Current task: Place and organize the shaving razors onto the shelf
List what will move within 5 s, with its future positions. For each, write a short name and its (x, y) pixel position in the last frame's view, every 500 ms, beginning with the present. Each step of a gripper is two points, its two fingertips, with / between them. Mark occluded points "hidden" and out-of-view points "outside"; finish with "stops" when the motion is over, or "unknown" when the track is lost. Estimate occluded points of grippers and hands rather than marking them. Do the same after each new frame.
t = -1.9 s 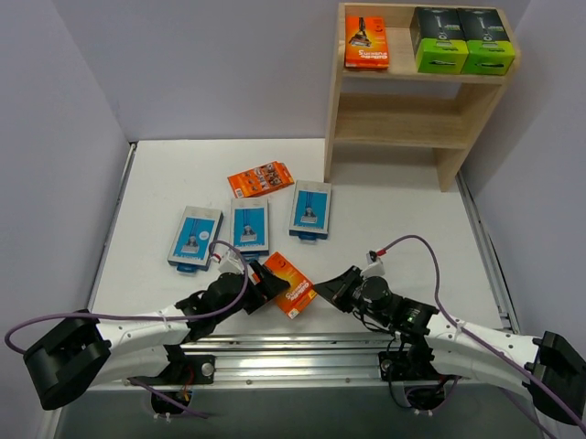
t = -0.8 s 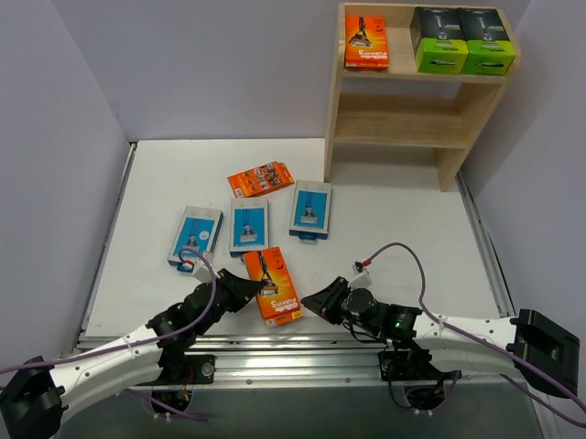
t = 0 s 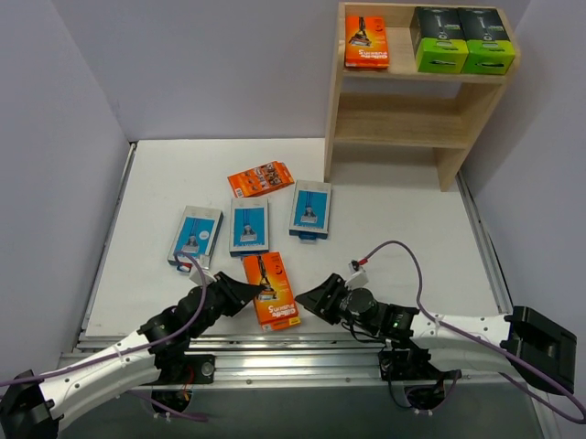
orange razor box with large razor picture: (271, 291) (272, 289) (270, 285) (271, 291) (275, 300) (279, 299) (281, 264) (288, 205) (317, 124) (351, 79) (376, 59)
robot's left gripper: (255, 289)/(258, 286) (257, 287)/(260, 284) (254, 284)/(256, 281) (253, 288)/(258, 282) (247, 297)/(258, 285) (235, 291)/(252, 279) (219, 271)/(243, 265) (192, 214)/(226, 217) (192, 179)/(232, 190) (194, 196)/(232, 207) (202, 196)/(240, 209)
robot's right gripper: (296, 298)/(304, 305) (287, 300)/(296, 306) (286, 301)/(292, 305) (289, 301)/(294, 305) (295, 305)/(299, 308) (301, 301)/(304, 305) (310, 288)/(313, 292) (312, 218)/(316, 222) (342, 129)/(347, 134) (391, 87)/(394, 94) (407, 68)/(410, 76)

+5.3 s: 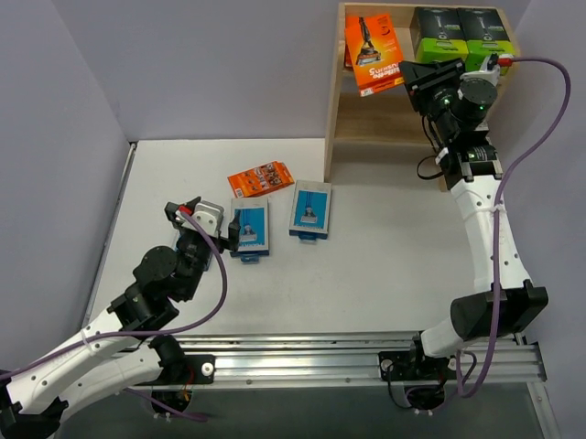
orange razor box with large razor picture: (375, 54) (374, 43) (368, 37) (366, 35) (369, 38) (370, 40) stops
robot's right gripper: (403, 64)/(405, 72) (396, 52)/(398, 61) (386, 50)/(388, 59) (388, 45)/(390, 54) (389, 49)/(391, 58) (390, 49)/(392, 59) (387, 46)/(391, 63) (385, 48)/(391, 69) (384, 50)/(390, 72) (384, 58)/(391, 81) (387, 58)/(393, 75)

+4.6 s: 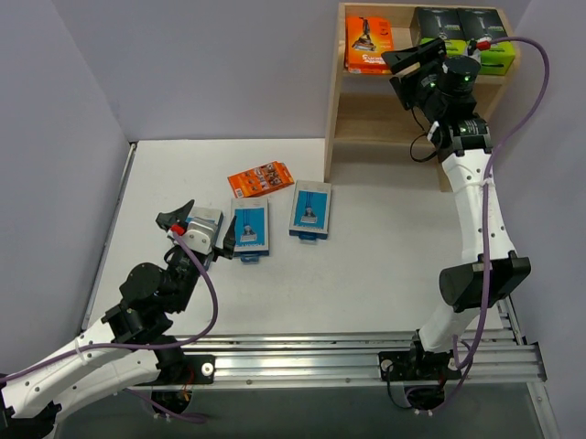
robot's right gripper: (385, 55)/(393, 78) (388, 61)/(393, 74) (388, 66)/(390, 70) (388, 66)/(390, 71) (389, 59)/(391, 63) (388, 57)/(389, 61) (387, 55)/(389, 61) (386, 47)/(390, 63) (387, 44)/(392, 65) (393, 55)/(399, 77) (380, 131)/(392, 144)

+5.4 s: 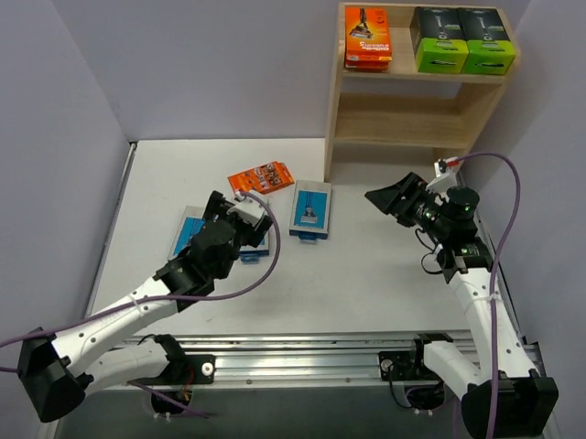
orange razor box with small pictures: (260, 179) (260, 179) (260, 179) (260, 179) (261, 180) (263, 192) (266, 212) (266, 233) (271, 241) (271, 241) (268, 236)
blue and grey razor pack: (249, 228) (249, 228) (249, 228) (249, 228) (249, 228) (248, 237) (244, 255) (232, 270) (229, 274) stops
blue and grey razor pack: (310, 210) (310, 210) (310, 210) (310, 210) (310, 210) (312, 211) (317, 212) (323, 214) (328, 214) stops
robot's left gripper: (225, 198)/(257, 213) (222, 161)/(252, 166) (243, 149)/(267, 148) (248, 163)/(254, 161) (248, 169)/(253, 167) (259, 175)/(263, 174) (274, 196)/(278, 195) (299, 221)/(302, 222) (314, 241)/(316, 241) (296, 241)/(307, 244) (238, 200)/(253, 199)
robot's right gripper: (367, 194)/(382, 202) (358, 227)/(375, 230) (348, 249)/(363, 253) (347, 247)/(362, 251) (348, 248)/(362, 252) (349, 249)/(362, 252) (355, 246)/(369, 250) (361, 249)/(375, 256) (365, 250)/(381, 258) (367, 252)/(381, 259) (355, 257)/(369, 263)

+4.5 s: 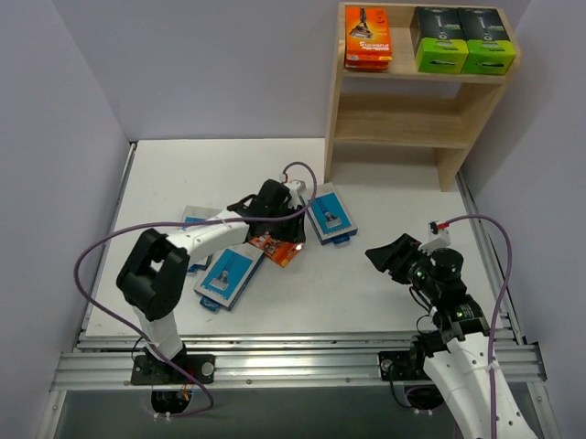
orange razor box with small pictures: (271, 241) (267, 236) (267, 236) (268, 238) (288, 250) (307, 266) (313, 271) stops
robot's left gripper: (293, 237)/(305, 240) (237, 200)/(252, 199) (238, 198)/(252, 196) (243, 216)/(257, 214) (265, 225)/(278, 225) (291, 239)/(304, 242) (293, 240)/(306, 244) (298, 241)/(311, 247) stops
robot's right gripper: (367, 252)/(381, 259) (353, 257)/(367, 263) (336, 266)/(350, 272) (328, 268)/(342, 273) (321, 269)/(335, 275) (329, 274)/(344, 281) (339, 274)/(355, 282) (341, 277)/(357, 285) (341, 276)/(358, 284) (335, 276)/(349, 282) (332, 278)/(341, 283)

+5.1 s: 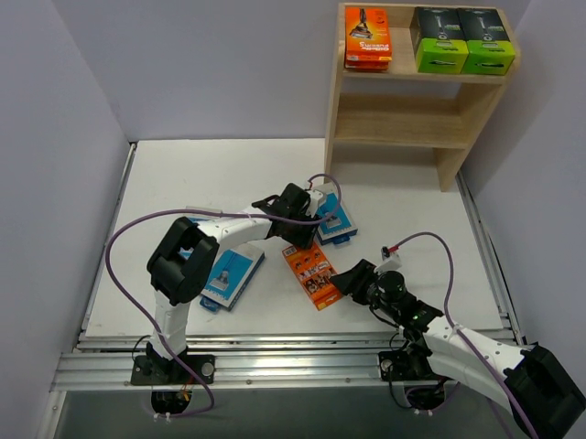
orange razor box with small pictures: (313, 275) (316, 275) (313, 274) (309, 272) (305, 271) (303, 269) (302, 269) (299, 268) (298, 268) (296, 267) (296, 260)
robot's left gripper: (299, 240)/(311, 247) (302, 240)/(312, 248) (303, 239)/(313, 248) (302, 236)/(313, 244) (304, 236)/(310, 239) (306, 235)/(307, 236) (307, 235)/(307, 235) (307, 235)/(307, 235) (307, 235)/(307, 235) (291, 229)/(306, 235) (262, 209)/(284, 215)
robot's right gripper: (331, 279)/(342, 284) (336, 276)/(349, 284) (328, 277)/(341, 284) (321, 284)/(333, 289) (318, 289)/(327, 294) (313, 291)/(321, 296) (316, 294)/(322, 297) (311, 297)/(315, 299) (310, 296)/(312, 298) (310, 294)/(312, 295) (312, 283)/(313, 284)

